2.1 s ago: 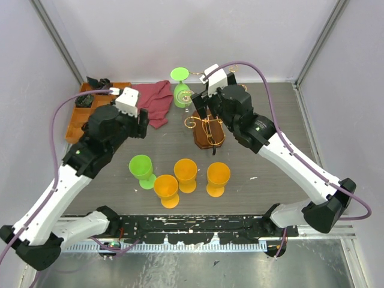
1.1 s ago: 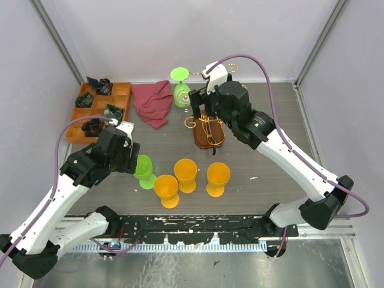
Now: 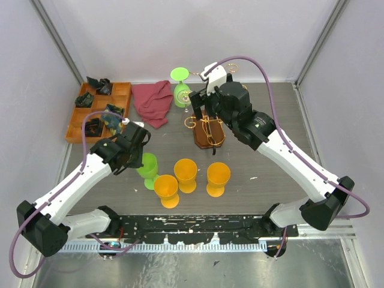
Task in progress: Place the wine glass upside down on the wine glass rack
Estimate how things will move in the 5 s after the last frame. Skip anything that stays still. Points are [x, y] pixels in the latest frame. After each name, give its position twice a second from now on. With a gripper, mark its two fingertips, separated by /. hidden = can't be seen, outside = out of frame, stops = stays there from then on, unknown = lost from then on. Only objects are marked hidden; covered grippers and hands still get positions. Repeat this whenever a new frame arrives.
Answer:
green plastic wine glass: [148, 169] [135, 142] [118, 90] [152, 61] [158, 64] [160, 68] stops
robot's left gripper: [136, 163]/[137, 163] [124, 140]/[124, 140] [101, 87]/[101, 87] [136, 63]/[136, 63] [142, 71]/[142, 71] [143, 74]/[143, 74] [143, 74]/[143, 74] [145, 73]/[145, 73] [145, 73]/[145, 73] [146, 73]/[146, 73] [146, 75]/[149, 76]
robot's right gripper: [194, 103]/[216, 91] [193, 104]/[215, 92] [173, 93]/[194, 85] [163, 63]/[175, 63] [168, 53]/[171, 59] [165, 53]/[167, 59] [164, 52]/[165, 56] [164, 53]/[164, 55] [163, 52]/[163, 54] [163, 51]/[163, 53] [164, 50]/[164, 51]

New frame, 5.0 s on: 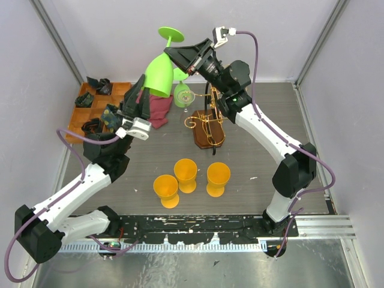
green plastic wine glass: [161, 68] [166, 70] [200, 63] [263, 58] [277, 87] [261, 91] [253, 90] [241, 89] [237, 87] [230, 86] [226, 84]
robot's left gripper: [146, 75]/[150, 77] [147, 84]/[155, 88] [144, 100]/[152, 105] [125, 90]/[135, 93] [126, 94]/[136, 96] [126, 91]/[136, 94] [123, 88]/[133, 91] [122, 88]/[131, 90] stops
robot's right gripper: [164, 50]/[164, 51] [171, 52]/[171, 53] [199, 46]/[200, 46] [272, 42]/[275, 43] [282, 74]/[285, 74] [264, 82]/[266, 80] [257, 80]/[259, 79] [241, 79]/[242, 78] [238, 79]/[239, 77] [230, 79]/[231, 77] [226, 77]/[227, 75]

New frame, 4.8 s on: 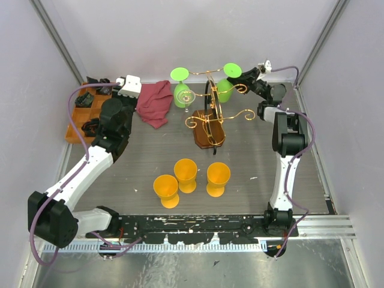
robot's left gripper: [121, 86]/[130, 88] [120, 86]/[129, 88] [120, 86]/[129, 88] [119, 88]/[128, 89] [117, 91]/[126, 92] [115, 94]/[125, 95] [120, 96]/[129, 98] [136, 100]/[155, 110] [148, 109]/[165, 120] [165, 140]/[177, 156] [170, 152]/[182, 167]
robot's right gripper: [228, 78]/[229, 76] [225, 74]/[227, 73] [229, 73]/[230, 72] [234, 76]/[235, 75] [232, 80]/[233, 79] [235, 87]/[240, 83] [255, 83]/[261, 81] [267, 77]/[283, 77] [243, 107]/[259, 107] [236, 114]/[252, 113] [235, 110]/[251, 110]

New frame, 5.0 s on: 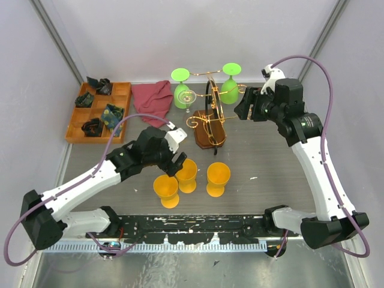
orange plastic wine glass: [186, 175] [185, 175] [180, 169] [170, 151] [147, 118] [173, 74] [172, 65] [173, 63] [176, 64] stops
robot's left gripper: [170, 152]/[182, 166] [172, 153]/[181, 164] [176, 158]/[176, 158] [164, 141]/[164, 141] [134, 112]/[134, 112] [163, 72]/[163, 72] [156, 66]/[156, 66] [157, 67]/[157, 67] [160, 68]/[160, 68] stops
robot's right gripper: [235, 110]/[251, 109] [236, 109]/[251, 108] [236, 109]/[249, 108] [238, 106]/[250, 106] [233, 99]/[248, 100] [213, 79]/[224, 84] [206, 52]/[211, 59] [189, 49]/[191, 56] [185, 45]/[186, 52] [182, 45]/[182, 51] [180, 44]/[179, 50]

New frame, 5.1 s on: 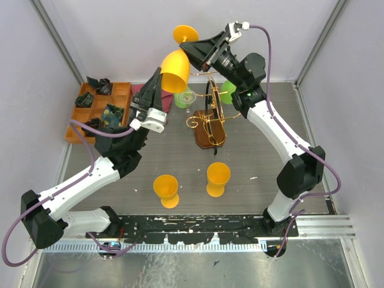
orange plastic wine glass: [178, 64] [178, 64] [178, 62] [197, 63] [251, 68] [271, 93] [266, 107] [256, 114] [251, 111] [241, 109] [238, 105]
robot's left gripper: [162, 68]/[162, 68] [163, 69]/[163, 69] [163, 72]/[175, 80] [158, 90]/[173, 101] [147, 80]/[168, 92] [146, 81]/[166, 91] [144, 79]/[164, 88] [142, 78]/[163, 87] [140, 78]/[160, 86] [139, 78]/[159, 86] [137, 78]/[157, 86]
robot's right gripper: [180, 45]/[179, 50] [179, 44]/[178, 48] [177, 40]/[177, 41] [194, 42]/[195, 42] [255, 44]/[258, 44] [278, 84]/[281, 84] [264, 97]/[266, 96] [255, 103]/[256, 102] [249, 99]/[251, 97] [241, 98]/[242, 96] [238, 95]/[239, 93]

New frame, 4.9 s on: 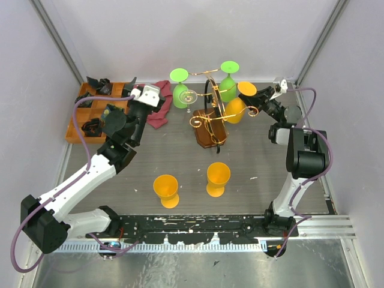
robot's left gripper: [137, 78]/[157, 86] [136, 78]/[157, 86] [137, 79]/[157, 86] [136, 78]/[156, 86] [136, 78]/[156, 86] [137, 81]/[157, 89] [136, 83]/[157, 91] [153, 98]/[171, 114] [162, 119]/[176, 138] [168, 128]/[180, 147] [169, 129]/[180, 148]
robot's right gripper: [239, 95]/[240, 93] [234, 96]/[235, 94] [232, 92]/[233, 91] [241, 90]/[242, 88] [240, 93]/[242, 92] [238, 101]/[243, 97] [252, 103]/[259, 100] [266, 91]/[281, 89] [264, 82]/[281, 81] [221, 120]/[235, 116] [219, 154]/[232, 151]

